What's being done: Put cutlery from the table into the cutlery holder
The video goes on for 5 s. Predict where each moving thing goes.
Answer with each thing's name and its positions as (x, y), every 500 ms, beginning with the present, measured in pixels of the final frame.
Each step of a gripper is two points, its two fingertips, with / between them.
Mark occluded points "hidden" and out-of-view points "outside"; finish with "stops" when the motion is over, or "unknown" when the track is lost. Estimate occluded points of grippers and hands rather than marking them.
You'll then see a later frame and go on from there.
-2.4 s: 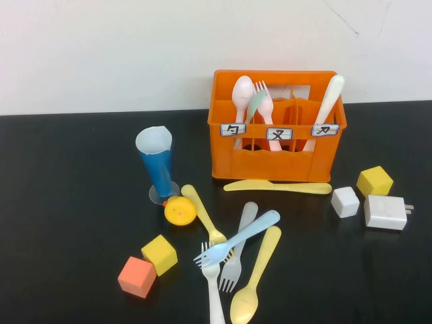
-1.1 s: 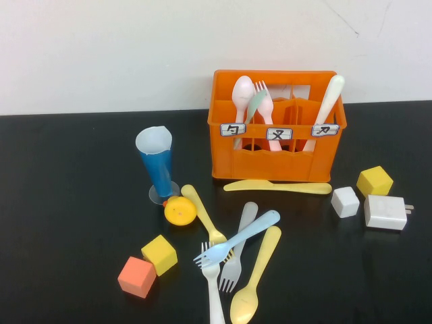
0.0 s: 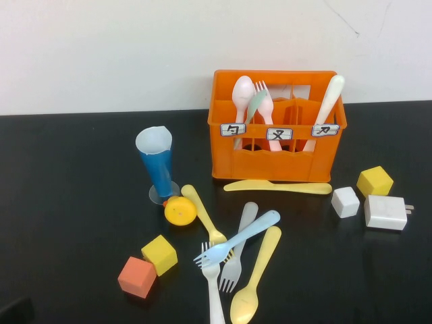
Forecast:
white plastic fork: (213, 287) (213, 287) (213, 287) (213, 287) (213, 287) (212, 288) (209, 281) (211, 239) (261, 132) (286, 58) (281, 93)
light blue plastic fork: (236, 240) (236, 240) (236, 240) (236, 240) (236, 240) (242, 243) (256, 249) stops
grey plastic fork: (238, 249) (238, 249) (238, 249) (238, 249) (238, 249) (241, 249) (248, 248) stops
robot's left gripper: (32, 300)/(32, 300) (66, 265)/(66, 265) (189, 290)/(208, 301) (216, 289)/(241, 297) (214, 300)/(238, 307) (212, 307)/(230, 312) (205, 310)/(214, 312) (219, 242)/(227, 245) (266, 119)/(273, 125) (293, 53)/(301, 56) (292, 76)/(314, 83)

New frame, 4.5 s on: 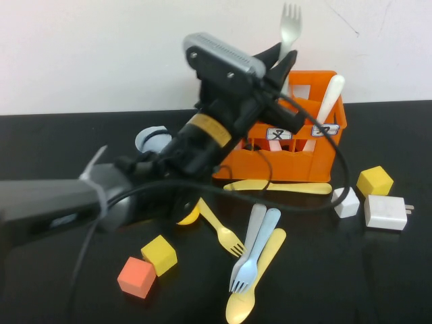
white plastic fork: (286, 58) (281, 93) (279, 114) stops
light blue plastic fork: (256, 251) (256, 251) (256, 251) (256, 251) (256, 251) (256, 251) (256, 251) (259, 252) (260, 248) (260, 245) (261, 241)
grey plastic fork: (248, 248) (248, 248) (248, 248) (248, 248) (248, 248) (248, 248) (248, 248) (255, 249) stops
robot's left gripper: (293, 53)/(301, 56) (292, 76)/(314, 83) (278, 75)/(284, 77) (263, 231)/(264, 231) (259, 260)/(278, 273) (272, 258)/(291, 271) (260, 246)/(279, 258) (263, 251)/(281, 263) (273, 256)/(279, 260) (273, 256)/(279, 261) (271, 249)/(282, 258)

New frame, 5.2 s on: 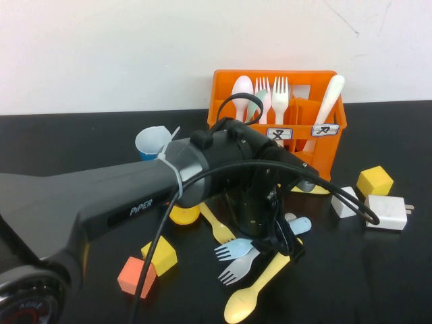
light blue plastic fork: (262, 240) (266, 238) (271, 240) stops
grey plastic fork: (256, 250) (257, 249) (262, 252) (262, 255) (263, 257) (263, 256) (263, 256) (263, 256) (262, 255) (261, 254) (259, 253)
robot's left gripper: (271, 246)/(283, 256) (282, 244)/(287, 249) (284, 249)/(290, 254) (281, 252)/(293, 263) (285, 239)/(297, 250) (311, 255)/(321, 269) (319, 241)/(326, 256) (318, 234)/(326, 255) (318, 230)/(328, 257) (313, 237)/(321, 255) (315, 241)/(317, 244)

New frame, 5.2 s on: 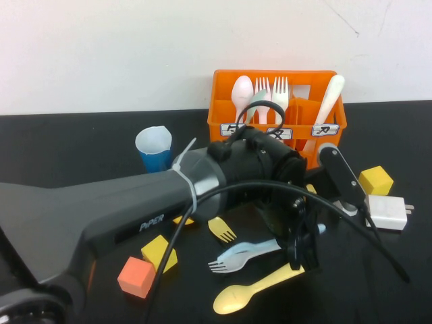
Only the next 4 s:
light blue plastic fork: (270, 244) (271, 172) (271, 100) (275, 58) (286, 120) stops
robot's left gripper: (314, 245)/(316, 249) (361, 182)/(364, 185) (305, 43)/(309, 44) (291, 14)/(296, 15) (288, 45)/(306, 49) (234, 78)/(234, 78) (114, 179)/(114, 179) (0, 220)/(0, 220) outside

